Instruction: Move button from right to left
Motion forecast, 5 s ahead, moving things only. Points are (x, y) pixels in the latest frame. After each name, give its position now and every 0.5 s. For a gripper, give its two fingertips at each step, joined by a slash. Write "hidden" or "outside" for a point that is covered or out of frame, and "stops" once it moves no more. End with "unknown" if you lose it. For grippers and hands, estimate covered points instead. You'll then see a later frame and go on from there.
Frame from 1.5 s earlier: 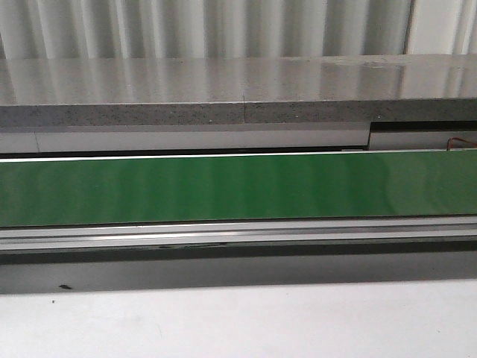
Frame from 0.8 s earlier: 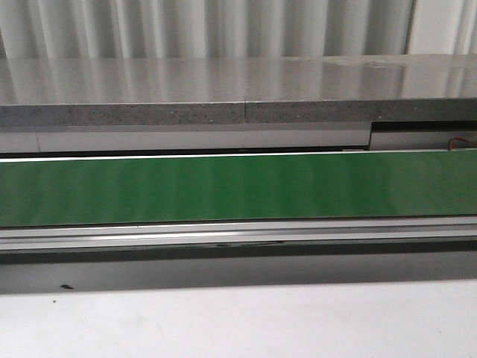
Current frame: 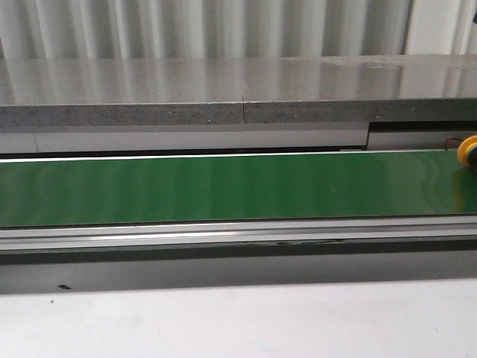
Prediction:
push button with yellow cap and blue base: (470, 153) (456, 165) (427, 167) (393, 168) (358, 169) (323, 170) (287, 171) (252, 172) (217, 173) (181, 174) (144, 175)
robot's left gripper: outside outside outside outside outside outside outside outside outside/(9, 60) (96, 157)/(155, 137) (127, 199)/(186, 185)

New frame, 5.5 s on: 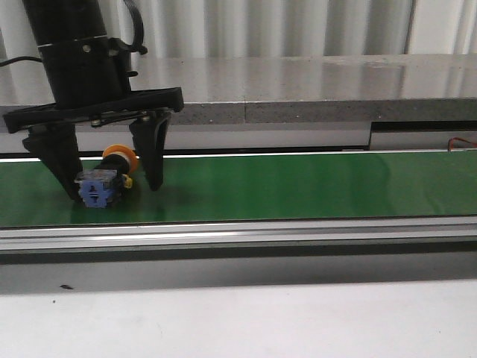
push button with yellow cap and blue base: (107, 176) (98, 169) (51, 111) hidden hidden hidden hidden hidden hidden hidden hidden
robot's left gripper: (93, 223)/(155, 217) (85, 218)/(117, 217) (39, 150)/(70, 150) outside outside outside outside outside outside outside outside

